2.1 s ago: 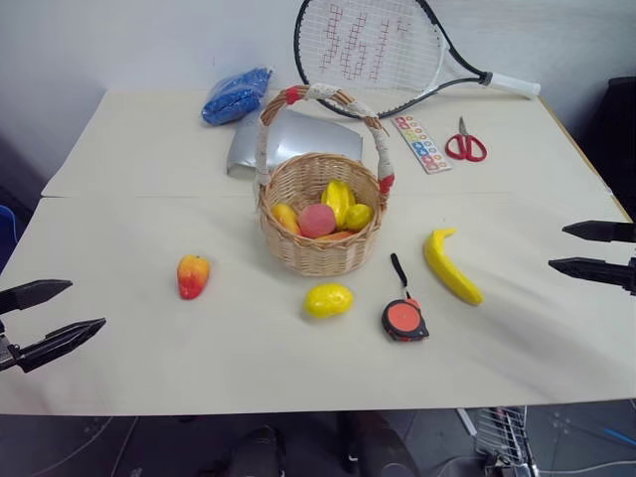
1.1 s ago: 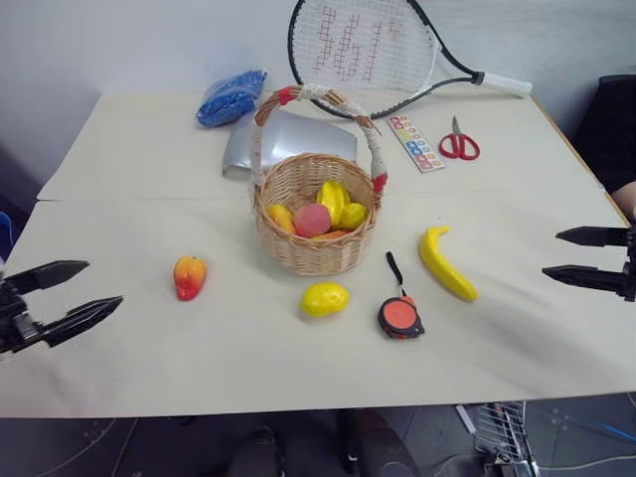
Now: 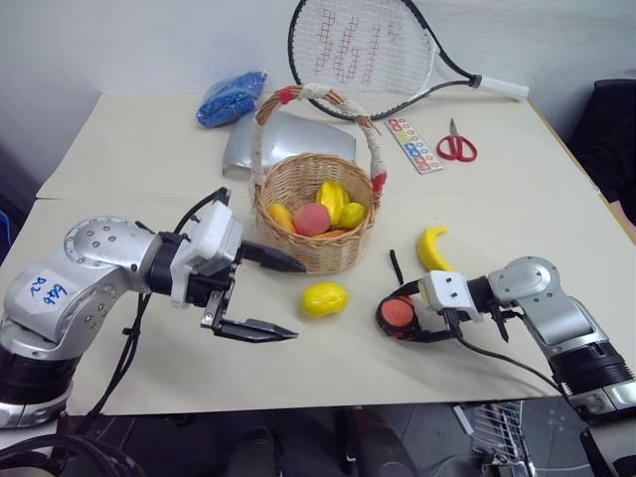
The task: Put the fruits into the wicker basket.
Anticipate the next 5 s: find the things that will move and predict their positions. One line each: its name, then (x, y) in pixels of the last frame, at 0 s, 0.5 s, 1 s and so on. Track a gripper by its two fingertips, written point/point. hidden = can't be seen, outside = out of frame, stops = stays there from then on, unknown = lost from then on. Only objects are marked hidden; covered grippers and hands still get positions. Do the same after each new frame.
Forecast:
orange and black tape measure: (397, 316) (466, 313) (572, 291) (551, 295) (559, 302) (561, 303) (561, 304) (569, 308) (563, 302) hidden hidden
red and yellow mango: hidden hidden (195, 272) (196, 272) (202, 269) (201, 266) (208, 244) (277, 174) (325, 192) stops
yellow lemon: (324, 299) (335, 299) (329, 298) (331, 298) (336, 298) (339, 298) (339, 299) (344, 298) (337, 298) stops
yellow banana: (441, 264) (455, 270) (448, 266) (450, 266) (457, 269) (459, 271) (460, 271) (467, 273) (460, 268) stops
wicker basket: (317, 204) (332, 203) (324, 203) (325, 203) (333, 202) (337, 202) (337, 203) (345, 202) (334, 200) stops
left gripper: (306, 269)/(298, 335) (321, 251)/(312, 316) (330, 231)/(324, 295) (308, 218)/(314, 276) (202, 232)/(239, 256) (176, 257)/(215, 266) (194, 235)/(228, 245) (273, 160)/(300, 190) (315, 169)/(338, 201) (276, 189)/(286, 238) (256, 246)/(252, 305)
right gripper: (386, 298)/(396, 337) (453, 296)/(459, 336) (567, 276)/(550, 302) (538, 254)/(510, 281) (436, 206)/(435, 260) (409, 215)/(409, 273) (413, 213)/(407, 268) (446, 212)/(427, 262) (452, 222)/(429, 272) (421, 254)/(407, 304) (356, 283)/(353, 328)

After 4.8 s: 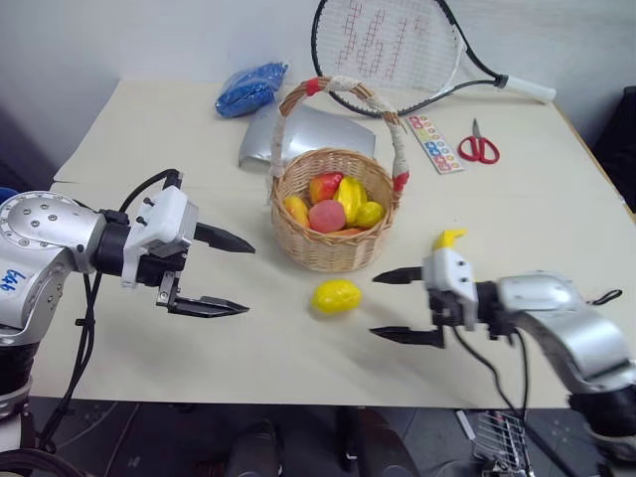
yellow lemon: (336, 296) (331, 305) (343, 241) (320, 217) stops
yellow banana: (457, 268) (455, 267) (449, 265) (453, 264) (456, 265) (455, 266) (457, 267) (445, 268) (340, 201) (331, 193) (339, 200)
left gripper: (255, 250)/(249, 309) (258, 239)/(256, 298) (253, 212)/(261, 266) (254, 191)/(267, 246) (274, 182)/(283, 240) (299, 186)/(304, 248) (309, 186)/(312, 249) (271, 178)/(282, 237) (265, 171)/(280, 230) (267, 165)/(282, 224) (265, 159)/(280, 216)
right gripper: (372, 279)/(369, 330) (332, 288)/(329, 325) (347, 224)/(330, 258) (335, 173)/(303, 207) (386, 190)/(355, 221) (458, 229)/(426, 252) (464, 256)/(441, 268) (449, 263)/(431, 277) (345, 198)/(325, 212) (372, 188)/(350, 205) (453, 212)/(425, 235)

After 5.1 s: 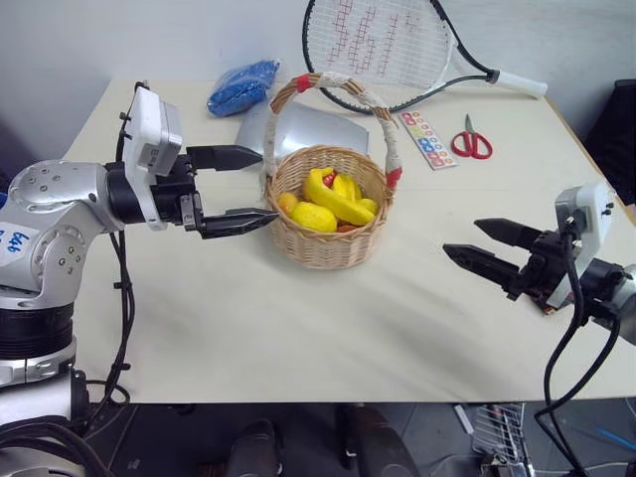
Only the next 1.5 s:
yellow lemon: (313, 218) (312, 218) (334, 211) (365, 198)
yellow banana: (336, 200) (336, 200) (360, 197) (395, 192)
wicker basket: (328, 197) (328, 197) (357, 192) (399, 186)
left gripper: (263, 157)/(279, 214) (274, 157)/(290, 213) (283, 155)/(299, 210) (292, 155)/(307, 210)
right gripper: (474, 222)/(443, 246) (410, 173)/(383, 189) (413, 158)/(398, 166) (462, 156)/(450, 163)

